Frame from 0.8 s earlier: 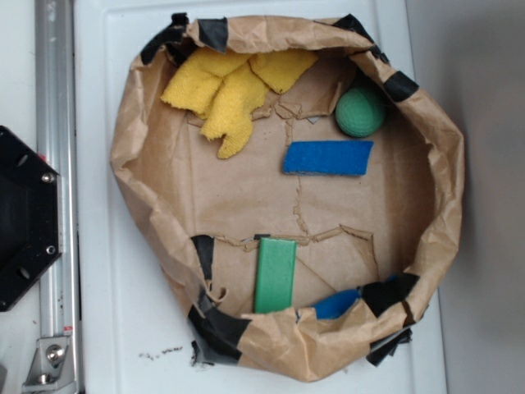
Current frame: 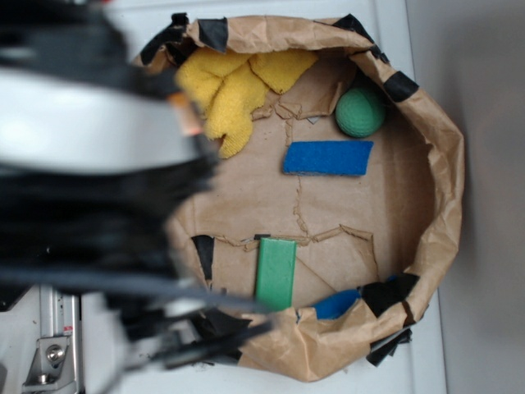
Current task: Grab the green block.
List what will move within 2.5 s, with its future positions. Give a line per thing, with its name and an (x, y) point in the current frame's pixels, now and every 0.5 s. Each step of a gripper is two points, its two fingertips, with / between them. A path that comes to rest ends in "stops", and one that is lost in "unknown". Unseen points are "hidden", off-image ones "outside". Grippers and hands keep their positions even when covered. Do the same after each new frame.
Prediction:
black robot gripper: (78, 238)/(152, 218) (271, 199)/(345, 179) (287, 197)/(361, 176) (275, 212)/(340, 194) (264, 238)/(318, 218) (259, 249)/(310, 231)

